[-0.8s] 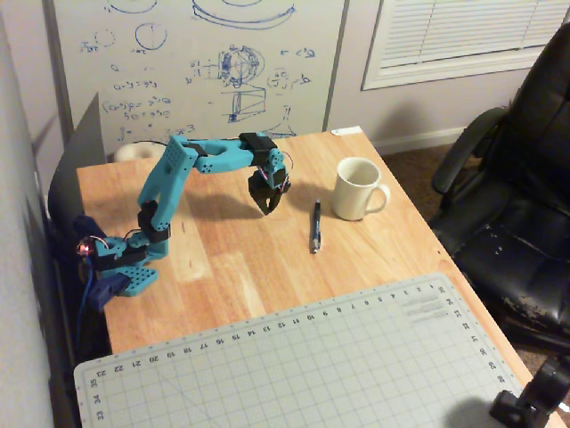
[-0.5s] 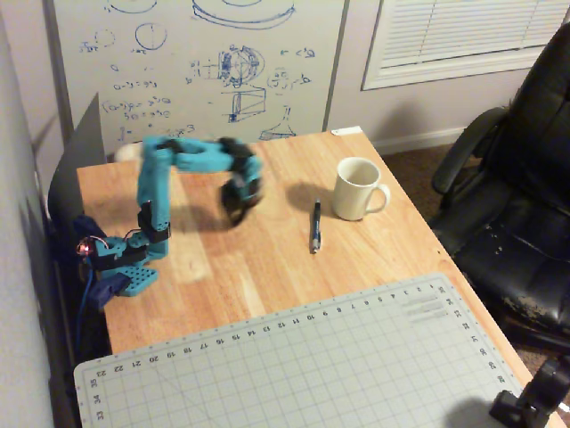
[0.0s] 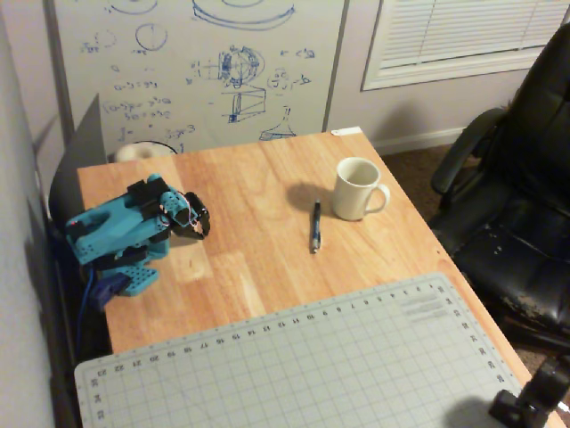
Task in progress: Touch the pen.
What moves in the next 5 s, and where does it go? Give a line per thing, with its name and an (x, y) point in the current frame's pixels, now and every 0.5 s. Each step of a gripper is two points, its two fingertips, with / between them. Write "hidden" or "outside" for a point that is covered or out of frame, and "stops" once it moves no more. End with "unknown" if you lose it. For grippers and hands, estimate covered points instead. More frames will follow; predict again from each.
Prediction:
black and blue pen: (316, 226) (316, 226) (316, 226) (316, 226) (316, 226) (316, 226) (316, 226) (316, 226) (304, 222) (296, 221) (297, 222)
robot gripper: (202, 238)/(206, 235) (231, 218)/(234, 216) (259, 199)/(262, 196) (288, 179)/(290, 177) (310, 185)/(313, 183) (325, 201)/(329, 198) (324, 207)/(328, 204) (322, 217)/(326, 214) (316, 223)/(320, 220) (315, 216)/(319, 214) (316, 210)/(320, 207)

